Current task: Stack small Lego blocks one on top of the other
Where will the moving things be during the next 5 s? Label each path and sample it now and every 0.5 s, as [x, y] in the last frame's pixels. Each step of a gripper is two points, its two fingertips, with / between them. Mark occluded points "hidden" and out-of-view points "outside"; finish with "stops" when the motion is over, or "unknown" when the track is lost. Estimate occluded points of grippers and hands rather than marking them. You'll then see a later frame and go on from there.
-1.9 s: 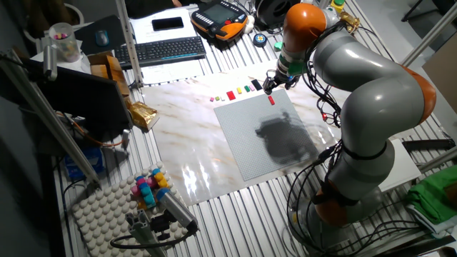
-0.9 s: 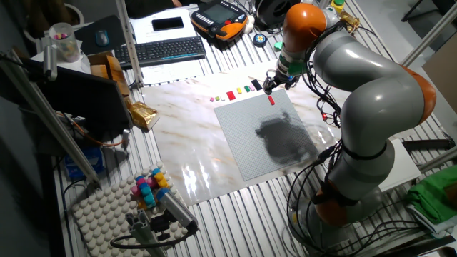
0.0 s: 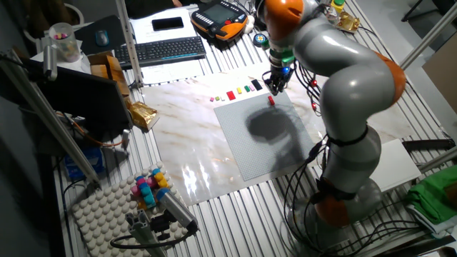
robot gripper: [275, 94]/[279, 92] [276, 94]/[279, 92] [276, 94]/[279, 92] [275, 90]/[278, 89] [272, 85]/[275, 84] [267, 78]/[270, 78] [265, 74]/[268, 74] [264, 74]/[268, 74] [264, 74]/[268, 73] stops

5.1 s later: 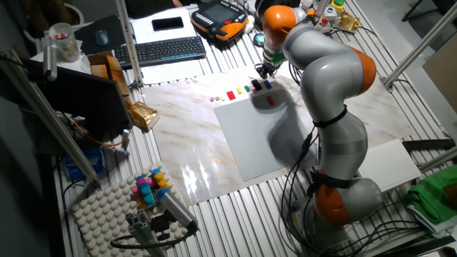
robot gripper: [264, 78]/[271, 76] [264, 78]/[271, 75] [264, 79]/[272, 77] [264, 83]/[272, 81] [265, 86]/[272, 83] stops

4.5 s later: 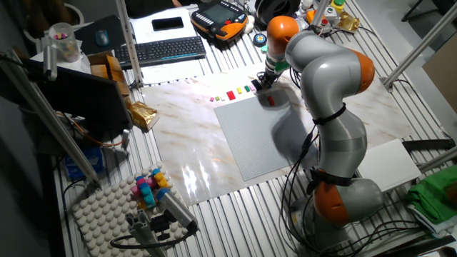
blue Lego brick: [268, 84] [268, 84] [268, 84] [267, 88] [266, 92] [266, 94] [265, 94] [266, 99] [266, 101] stops
robot gripper: [266, 86]/[270, 85] [266, 86]/[270, 85] [266, 86]/[270, 84] [265, 90]/[269, 88] [264, 93]/[268, 92] [264, 95]/[268, 94] [263, 96]/[267, 94] [264, 99]/[268, 98] [264, 102]/[268, 101] stops

